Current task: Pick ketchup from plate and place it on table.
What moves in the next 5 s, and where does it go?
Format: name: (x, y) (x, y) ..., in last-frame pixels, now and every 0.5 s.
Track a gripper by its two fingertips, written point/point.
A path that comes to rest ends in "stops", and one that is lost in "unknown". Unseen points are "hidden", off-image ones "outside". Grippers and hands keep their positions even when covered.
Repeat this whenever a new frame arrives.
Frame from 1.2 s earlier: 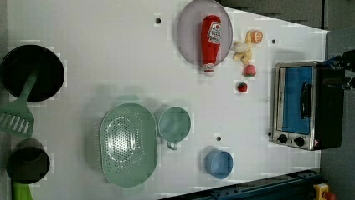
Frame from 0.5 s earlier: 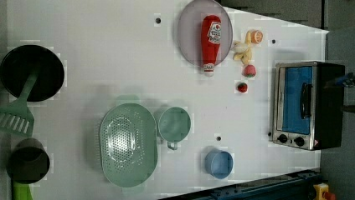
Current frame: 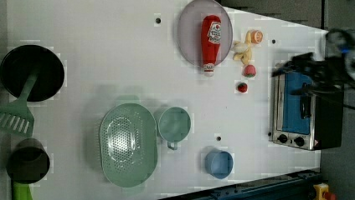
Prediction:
red ketchup bottle: (211, 43) (211, 43) (211, 43) (211, 43) (213, 41) (216, 38) (219, 35) (263, 33) (286, 51) (267, 88) (243, 106)
black robot gripper: (272, 75)/(291, 93) (238, 71)/(257, 81) (222, 61)/(240, 68) (205, 51)/(222, 56) (204, 47)/(220, 51) (206, 43)/(222, 47) (208, 40)/(224, 43) (248, 38)/(267, 41) (271, 54)/(291, 57) (253, 90)/(272, 94) (235, 106)/(251, 111)

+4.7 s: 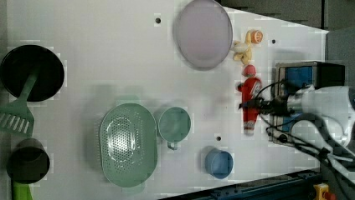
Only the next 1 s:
red ketchup bottle: (251, 104) (236, 108) (230, 109)
black robot gripper: (239, 107)/(256, 110) (231, 106)/(246, 113) (238, 97)/(253, 107)

